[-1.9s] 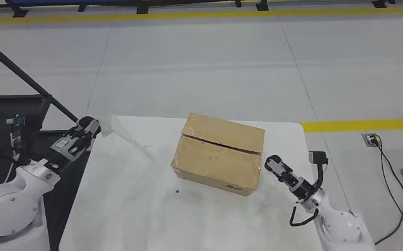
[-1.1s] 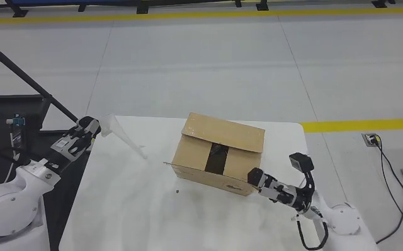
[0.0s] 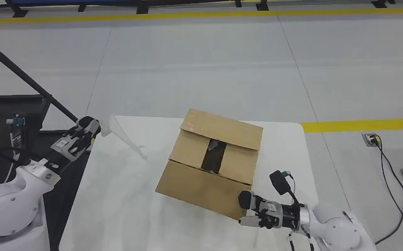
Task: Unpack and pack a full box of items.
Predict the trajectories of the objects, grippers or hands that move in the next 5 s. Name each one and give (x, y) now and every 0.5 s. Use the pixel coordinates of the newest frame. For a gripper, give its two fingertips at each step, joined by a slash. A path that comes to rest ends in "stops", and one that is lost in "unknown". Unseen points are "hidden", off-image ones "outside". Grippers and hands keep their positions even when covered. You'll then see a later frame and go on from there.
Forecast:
brown cardboard box: (212, 164) (212, 164) (212, 162) (213, 160) (213, 160) (213, 160) (211, 161) (204, 168) (203, 168) (203, 166) (203, 164)
short silver cylinder: (213, 145) (213, 145) (213, 145) (213, 145) (213, 145) (213, 145) (213, 146) (208, 150) stops
robot's right gripper: (241, 223)/(240, 196) (245, 157)/(248, 161) (251, 132)/(254, 144) (257, 114)/(259, 124) (259, 99)/(262, 114) (257, 85)/(262, 104) (246, 94)/(255, 114) (233, 100)/(243, 118) (222, 101)/(229, 115) (196, 142)/(209, 144) (186, 161)/(206, 160)

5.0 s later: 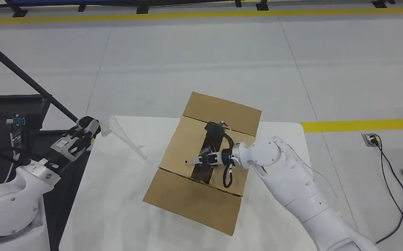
brown cardboard box: (203, 164) (216, 163) (221, 163) (220, 163) (218, 163) (217, 163) stops
clear tape strip: (121, 134) (121, 134) (120, 133) (112, 131) (100, 128) (90, 126) stops
short silver cylinder: (206, 152) hidden hidden hidden hidden (215, 158) hidden hidden hidden (216, 158) hidden
robot's left gripper: (98, 119)/(98, 119) (98, 119)/(98, 119) (98, 119)/(98, 119) (85, 118)/(85, 118) (79, 117)/(79, 117) (63, 115)/(63, 115) stops
robot's right gripper: (186, 161)/(206, 160) (192, 171)/(215, 163) (200, 151)/(220, 153) (195, 146)/(211, 153) (188, 129)/(199, 139) (151, 138)/(175, 138) (144, 158)/(172, 149) (139, 145)/(166, 131) (178, 144)/(208, 129) (183, 144)/(213, 131) (216, 153)/(253, 140)

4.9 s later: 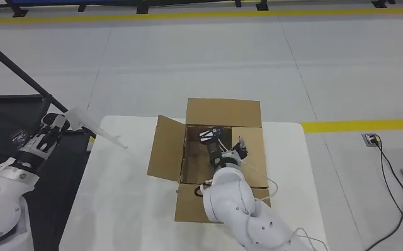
brown cardboard box: (215, 162) (215, 162) (218, 163) (221, 163) (223, 163) (226, 163) (226, 163) (226, 163) (224, 161) (207, 155) (196, 151)
dark bottle with silver cap: hidden hidden hidden hidden (242, 155) (242, 155) (242, 155) (242, 155) (241, 154) (227, 149) (217, 146)
short silver cylinder: hidden hidden hidden hidden (220, 159) (220, 159) (220, 159) (220, 159) (218, 159) (208, 158) (201, 157)
metallic purple pen: hidden hidden hidden hidden (236, 164) (236, 164) (236, 164) (236, 164) (235, 163) (221, 158) (210, 154)
robot's right gripper: (208, 151)/(247, 140) (222, 165)/(253, 148) (229, 163)/(260, 149) (242, 156)/(280, 151) (273, 150)/(320, 156) (286, 158)/(333, 171) (280, 166)/(322, 178) (276, 169)/(316, 180) (279, 151)/(320, 167) (237, 143)/(278, 141) (248, 151)/(288, 153)

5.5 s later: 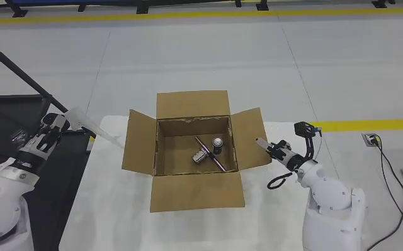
brown cardboard box: (196, 151) (196, 151) (196, 151) (195, 151) (198, 152) (201, 153) stops
dark bottle with silver cap: (217, 146) (217, 146) (217, 146) (218, 147) (220, 148) (224, 149) (224, 149) (224, 149) (225, 149) (226, 148) hidden
metallic purple pen: (210, 154) (210, 154) (210, 154) (211, 155) (214, 156) (218, 157) stops
robot's right gripper: (256, 139)/(279, 146) (255, 137)/(274, 143) (256, 132)/(268, 143) (259, 141)/(259, 141) (261, 149)/(261, 149) (263, 136)/(277, 139) (199, 153)/(228, 138) (198, 146)/(227, 133) (207, 156)/(229, 133) (209, 158)/(230, 135) (214, 157)/(230, 139)

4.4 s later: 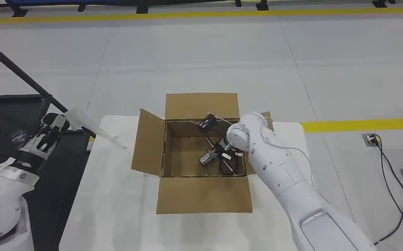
dark bottle with silver cap: (226, 148) hidden hidden hidden (266, 124) (290, 150) (295, 157) stops
robot's right gripper: (209, 156)/(231, 133) (212, 159)/(230, 138) (219, 151)/(226, 143) (212, 147)/(219, 139) (239, 127)/(252, 124) (289, 146)/(301, 149) (290, 155)/(302, 158) (282, 153)/(311, 160) (263, 120)/(306, 127) (200, 154)/(229, 138) (206, 154)/(219, 148)

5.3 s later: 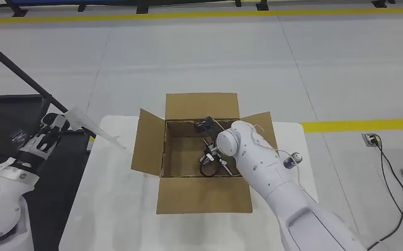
short silver cylinder: (207, 158) (206, 156) (205, 154) (212, 154) (216, 156) (216, 159) (215, 159) (215, 158) (211, 149) (219, 145) (227, 140)
robot's right gripper: (202, 154)/(214, 148) (208, 156)/(214, 153) (208, 148)/(209, 147) (217, 143)/(217, 143) (221, 150)/(221, 150) (214, 152)/(227, 147) (210, 156)/(226, 150) (214, 157)/(221, 154) (212, 145)/(214, 144) (214, 146)/(216, 144) (215, 146)/(218, 144)

